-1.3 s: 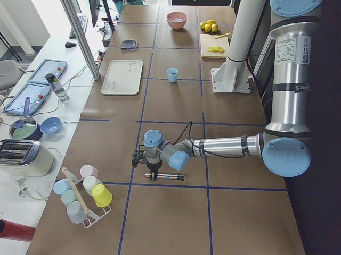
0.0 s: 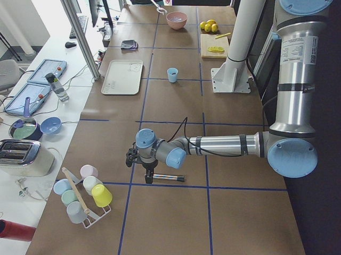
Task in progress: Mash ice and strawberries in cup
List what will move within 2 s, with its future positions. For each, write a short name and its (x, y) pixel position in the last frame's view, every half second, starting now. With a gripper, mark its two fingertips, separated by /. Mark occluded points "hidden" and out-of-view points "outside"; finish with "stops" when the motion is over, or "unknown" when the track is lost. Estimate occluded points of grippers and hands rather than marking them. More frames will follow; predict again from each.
robot's left gripper: (151, 181)/(153, 165) (144, 176)/(149, 160) (148, 187)/(152, 168) (150, 190)/(153, 169) (150, 190)/(153, 169)

